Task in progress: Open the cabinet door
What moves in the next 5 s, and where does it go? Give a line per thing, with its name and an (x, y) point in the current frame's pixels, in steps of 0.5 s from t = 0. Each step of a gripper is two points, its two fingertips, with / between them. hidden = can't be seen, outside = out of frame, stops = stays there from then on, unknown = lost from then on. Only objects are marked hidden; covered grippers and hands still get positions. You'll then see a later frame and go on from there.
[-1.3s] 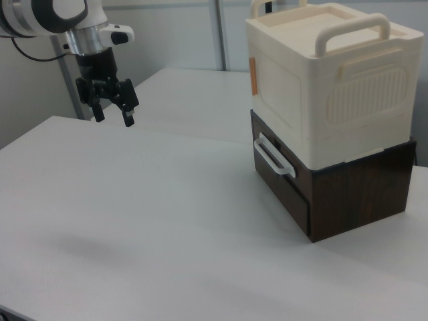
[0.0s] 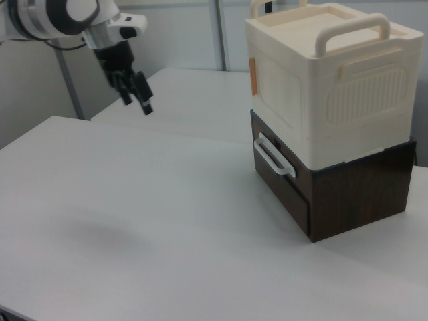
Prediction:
cream cabinet door with orange handle: (276, 94) (276, 94) (276, 94) (276, 94) (276, 94) (276, 94) (276, 94) (276, 94) (267, 97) (257, 101) (254, 104)
gripper: (149, 113)/(130, 104) (201, 91)/(187, 79) (236, 90)/(222, 78) (248, 87)/(239, 75) (250, 74)/(240, 63) (253, 72)/(243, 64) (257, 72)/(249, 67) (254, 71)/(252, 70) (238, 78)/(235, 76) (208, 91)/(199, 80) (172, 73)/(160, 60)

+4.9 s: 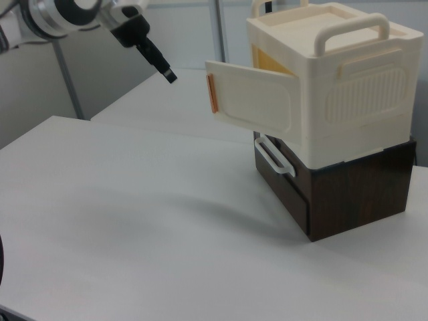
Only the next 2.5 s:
cream cabinet door with orange handle: (254, 104) (254, 104) (253, 104) (248, 110) (242, 118) (243, 125)
gripper: (174, 80)/(162, 68) (189, 45)/(173, 31) (238, 57)/(221, 42) (236, 72)/(216, 63) (197, 78)/(176, 72) (147, 103)/(119, 100)

